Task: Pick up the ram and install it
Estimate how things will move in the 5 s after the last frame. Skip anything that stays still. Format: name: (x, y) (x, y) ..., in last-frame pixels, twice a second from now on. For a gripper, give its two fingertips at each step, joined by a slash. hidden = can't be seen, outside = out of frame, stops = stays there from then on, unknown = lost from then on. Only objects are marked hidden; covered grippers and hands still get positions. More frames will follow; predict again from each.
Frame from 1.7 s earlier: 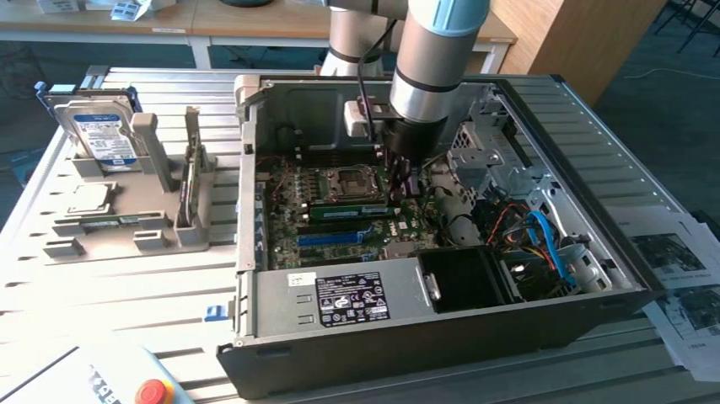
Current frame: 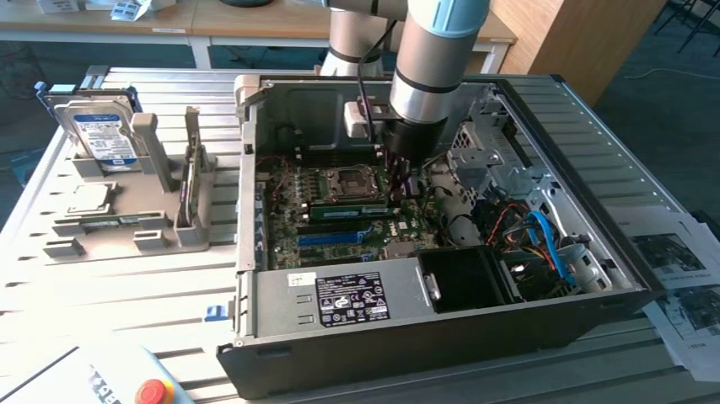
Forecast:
gripper: (402, 232)/(402, 232) (402, 232)/(402, 232) (402, 230)/(402, 230) (403, 228)/(403, 228) (404, 226)/(404, 226) (404, 226)/(404, 226) (401, 226)/(401, 226) (394, 226)/(394, 226) (388, 225)/(388, 226) (381, 225)/(381, 225) (374, 225)/(374, 225)

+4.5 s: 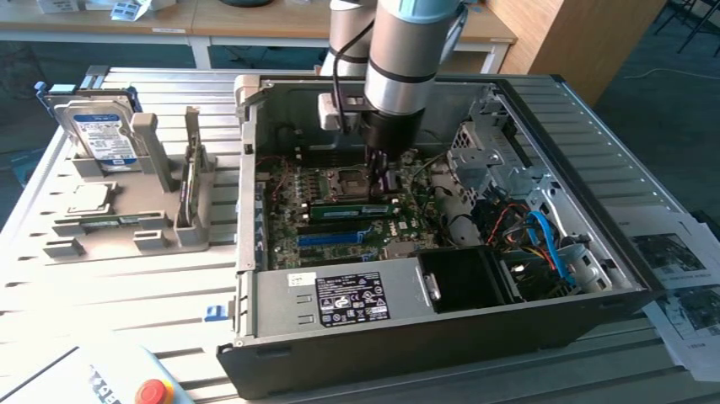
gripper: (381, 225)/(381, 225) (374, 225)/(374, 225) (367, 224)/(367, 225) (361, 224)/(361, 224) (355, 224)/(355, 224) stops

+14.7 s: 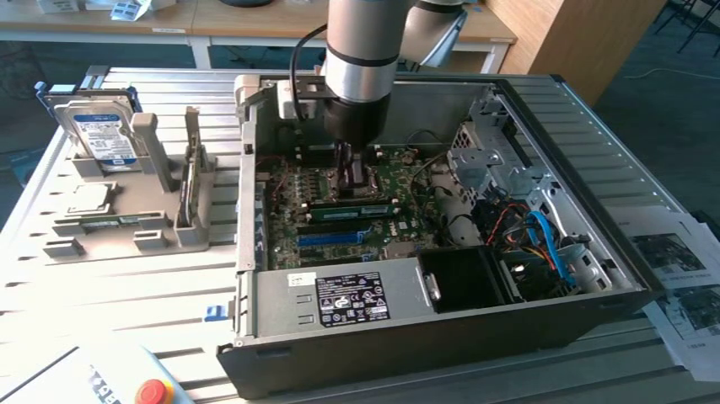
gripper: (349, 218)/(349, 219) (350, 212)/(350, 212) (350, 207)/(350, 208) (351, 203)/(351, 203) (351, 199)/(351, 199) (351, 198)/(351, 199) (352, 199)/(352, 199) (356, 199)/(356, 199) (360, 200)/(360, 200) (363, 200)/(363, 200) (366, 201)/(366, 201)

